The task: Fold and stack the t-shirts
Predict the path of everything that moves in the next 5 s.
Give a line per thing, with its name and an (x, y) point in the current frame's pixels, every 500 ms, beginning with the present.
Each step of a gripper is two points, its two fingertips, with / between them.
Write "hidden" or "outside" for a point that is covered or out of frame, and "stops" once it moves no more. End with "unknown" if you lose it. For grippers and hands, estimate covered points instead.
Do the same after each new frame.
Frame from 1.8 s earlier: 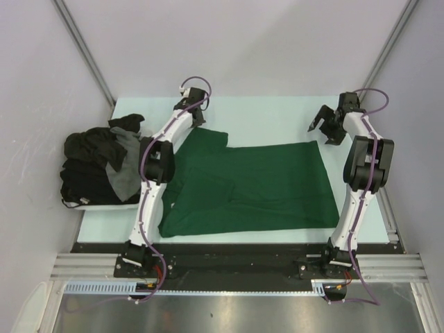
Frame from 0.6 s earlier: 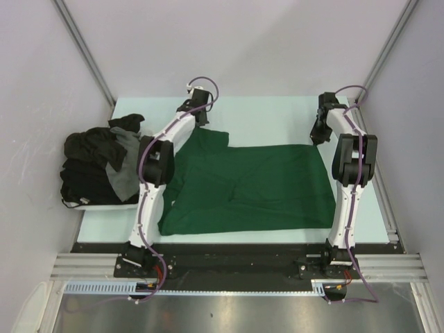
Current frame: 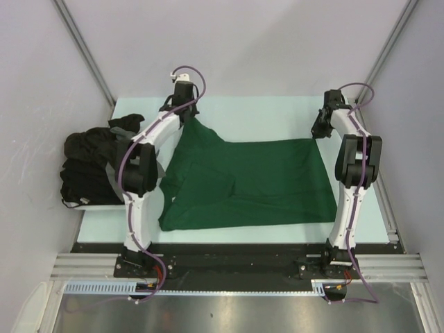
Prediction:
dark green t-shirt: (246, 179) (247, 179) (247, 179) (247, 180) (247, 180) (247, 181) (249, 185) (250, 191) (251, 194) stops
robot's left gripper: (190, 110)/(190, 110) (188, 112)/(188, 112) (185, 111)/(185, 111) (183, 113)/(183, 113) (181, 116)/(181, 116) (178, 121)/(178, 121) (180, 134)/(180, 134) (179, 152)/(179, 152) (186, 175)/(186, 175) (183, 186)/(183, 186) (185, 184)/(185, 184)
robot's right gripper: (315, 137)/(315, 137) (321, 138)/(321, 138) (314, 134)/(314, 134) (316, 138)/(316, 138) (318, 137)/(318, 137) (320, 136)/(320, 136) (322, 145)/(322, 145) (325, 151)/(325, 151) (326, 160)/(326, 160) (327, 163)/(327, 163) (328, 163)/(328, 163)

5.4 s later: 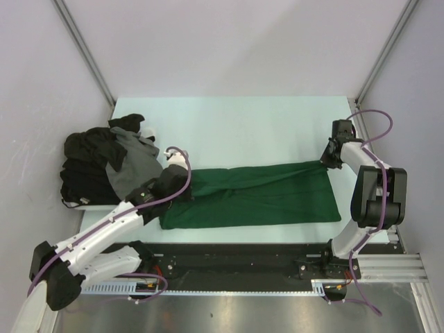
robot's left gripper: (190, 189)/(190, 189) (175, 185)/(200, 186) (192, 181)/(212, 181) (204, 188)/(219, 190) (211, 191)/(218, 192) (218, 198)/(221, 199) (223, 213)/(226, 214) (195, 168)/(218, 163) (183, 186)/(202, 170) (182, 198)/(197, 179) (190, 201)/(201, 178)
robot's right gripper: (326, 166)/(326, 166) (315, 156)/(336, 165) (281, 150)/(303, 156) (278, 153)/(299, 159) (280, 154)/(302, 160) (282, 156)/(304, 162) (284, 162)/(306, 167) (277, 158)/(298, 162) (269, 166)/(285, 153) (265, 153)/(284, 149) (268, 159)/(281, 143)

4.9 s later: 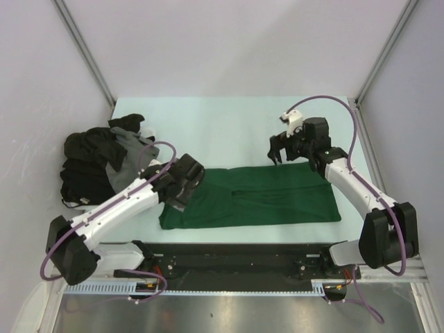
robot's left gripper: (186, 201)/(198, 178) (194, 207)/(203, 185) (194, 209)/(202, 188) (194, 209)/(202, 189) (194, 209)/(202, 189) (194, 209)/(202, 189) (190, 200)/(203, 185) (188, 194)/(205, 182) (201, 174)/(218, 163) (204, 162)/(222, 153) (198, 161)/(215, 149)
robot's right gripper: (269, 154)/(287, 144) (272, 180)/(277, 160) (276, 188)/(282, 168) (275, 186)/(280, 165) (276, 205)/(277, 184) (274, 206)/(276, 186) (270, 206)/(276, 187) (267, 207)/(276, 189) (264, 206)/(276, 189) (261, 203)/(276, 190) (255, 206)/(271, 193)

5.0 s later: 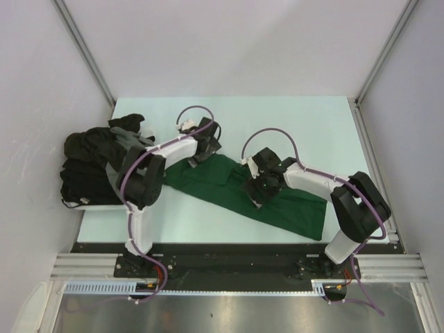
dark green t-shirt: (247, 192) (245, 193) (243, 194) (243, 194) (246, 191) (252, 184) (258, 177) (261, 172) stops
robot's left gripper: (197, 163)/(213, 151) (185, 169)/(203, 155) (176, 147)/(192, 134) (175, 160)/(185, 152) (187, 148)/(187, 148) (215, 119)/(215, 119) (245, 106)/(246, 105) (201, 83)/(219, 71) (232, 202)/(248, 189) (267, 232)/(282, 220) (273, 239)/(287, 227)
robot's right gripper: (255, 206)/(271, 192) (254, 195)/(271, 182) (259, 188)/(276, 176) (262, 187)/(279, 175) (266, 185)/(284, 174) (271, 177)/(291, 168) (271, 176)/(291, 169) (278, 168)/(298, 163) (297, 156)/(319, 158) (299, 153)/(321, 156) (301, 152)/(323, 154)

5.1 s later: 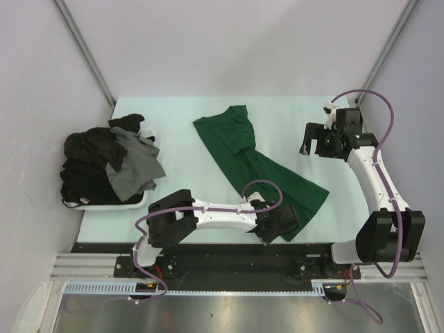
dark green t-shirt: (260, 172) (260, 172) (249, 177) (239, 180) (232, 182) (232, 182) (232, 182) (233, 180) stops
robot's left gripper: (272, 238)/(286, 228) (279, 232)/(280, 231) (229, 232)/(229, 232) (197, 238)/(197, 237) (190, 168)/(208, 161) (197, 140)/(208, 134) (202, 121)/(210, 116) (204, 117)/(205, 117) (201, 113)/(208, 108) (204, 99)/(215, 94) (219, 138)/(228, 133)
robot's right gripper: (301, 151)/(324, 154) (304, 152)/(327, 156) (301, 162)/(323, 166) (280, 169)/(301, 173) (255, 127)/(274, 131) (243, 115)/(257, 120) (242, 113)/(251, 117) (247, 117)/(248, 117) (253, 105)/(267, 110) (256, 137)/(272, 143) (259, 197)/(274, 202)

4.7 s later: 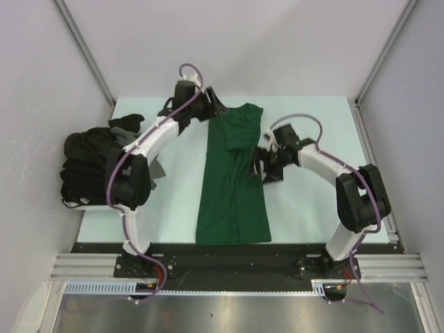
robot's left gripper: (216, 114)/(226, 109) (220, 142)/(228, 137) (225, 146)/(230, 142) (227, 144)/(227, 144) (218, 130)/(218, 130) (211, 144)/(211, 144) (202, 144)/(216, 138) (188, 148)/(205, 141) (182, 173)/(199, 167) (201, 124)/(216, 118) (209, 123)/(218, 118)
robot's right gripper: (247, 177)/(263, 182) (259, 203)/(273, 207) (261, 210)/(273, 213) (264, 216)/(272, 218) (266, 220)/(270, 221) (264, 221)/(270, 223) (263, 225)/(266, 226) (266, 235)/(266, 235) (261, 226)/(283, 230) (276, 112)/(294, 119) (261, 123)/(276, 130)

